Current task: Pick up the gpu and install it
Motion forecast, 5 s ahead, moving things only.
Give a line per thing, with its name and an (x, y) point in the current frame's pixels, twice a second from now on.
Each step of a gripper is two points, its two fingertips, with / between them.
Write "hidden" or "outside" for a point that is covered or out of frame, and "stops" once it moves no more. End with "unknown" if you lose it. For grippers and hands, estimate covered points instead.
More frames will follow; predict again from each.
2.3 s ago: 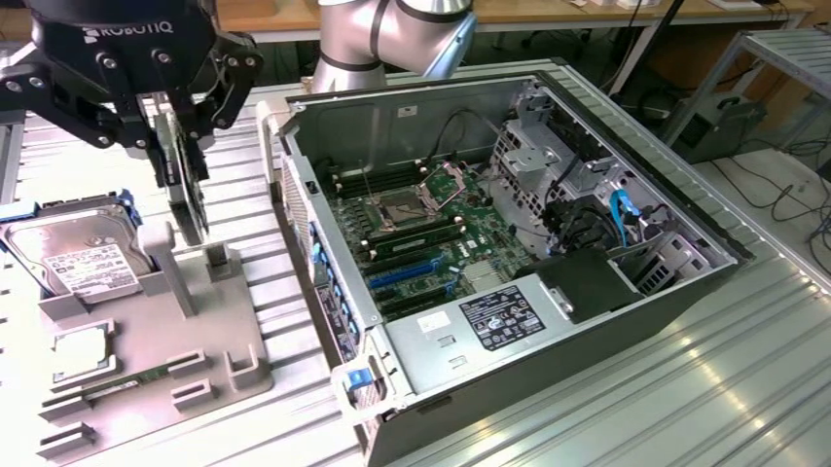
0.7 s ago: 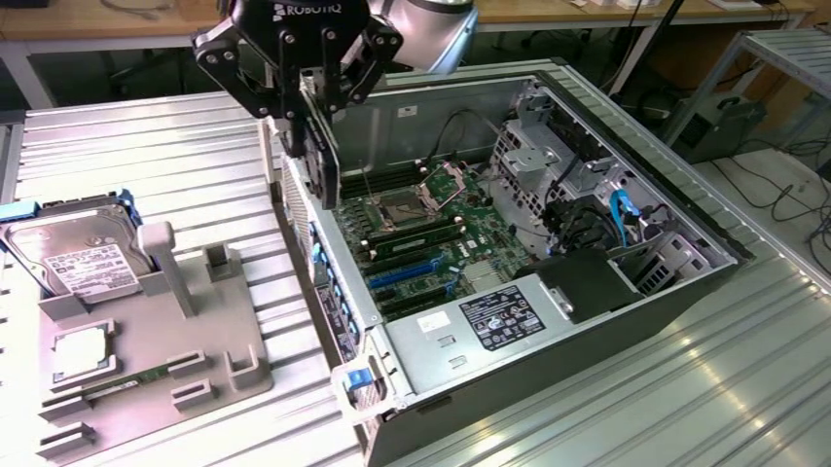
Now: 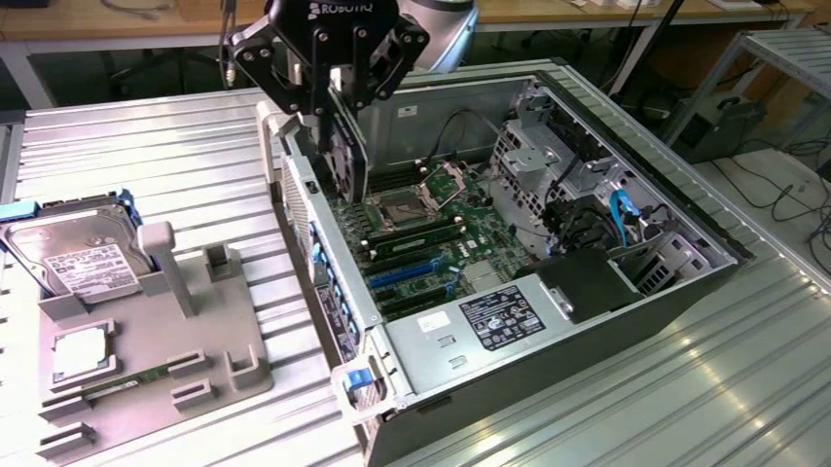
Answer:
graphics card: (341, 139) (350, 137) (358, 136) (366, 135) (375, 134) (384, 132) (392, 131) (400, 130) (409, 128) (417, 127) (425, 126)
gripper: (346, 141)/(324, 145) (354, 140)/(333, 144) (360, 139)/(339, 143) (367, 138)/(346, 142) (376, 136)/(356, 140) (385, 135)/(365, 139) (391, 134)/(372, 138) (400, 132)/(380, 136) (408, 131)/(389, 135) (417, 129)/(399, 133) (424, 128)/(406, 132)

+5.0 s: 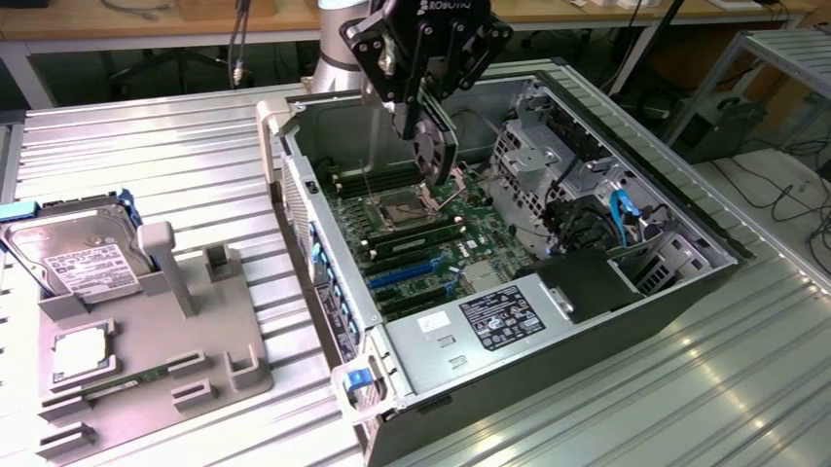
graphics card: (425, 126) (432, 124) (440, 123) (448, 121) (454, 121) (461, 120) (471, 117) (480, 116) (489, 115) stops
gripper: (424, 128)/(406, 132) (432, 127)/(414, 131) (440, 126)/(422, 129) (447, 125)/(430, 128) (454, 124)/(437, 127) (461, 122)/(444, 126) (470, 121)/(454, 124) (482, 119)/(466, 122) (493, 117)/(477, 120) stops

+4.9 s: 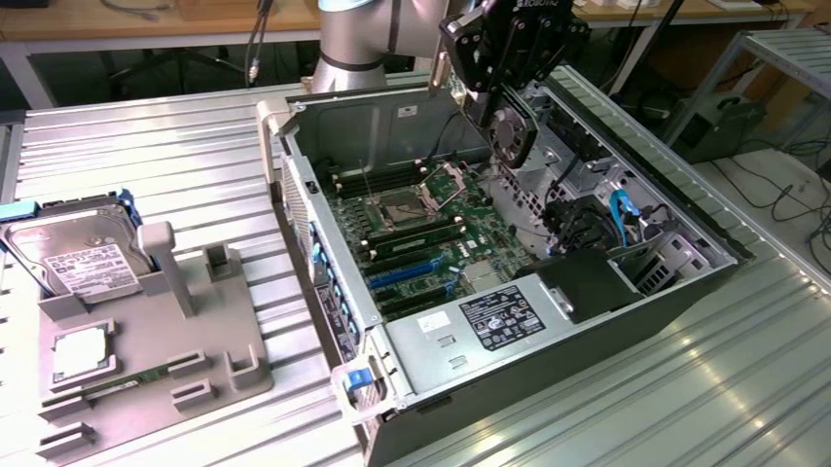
graphics card: (492, 114) (492, 114) (491, 114) (489, 113) (487, 112) (485, 111) (483, 110) (481, 109) stops

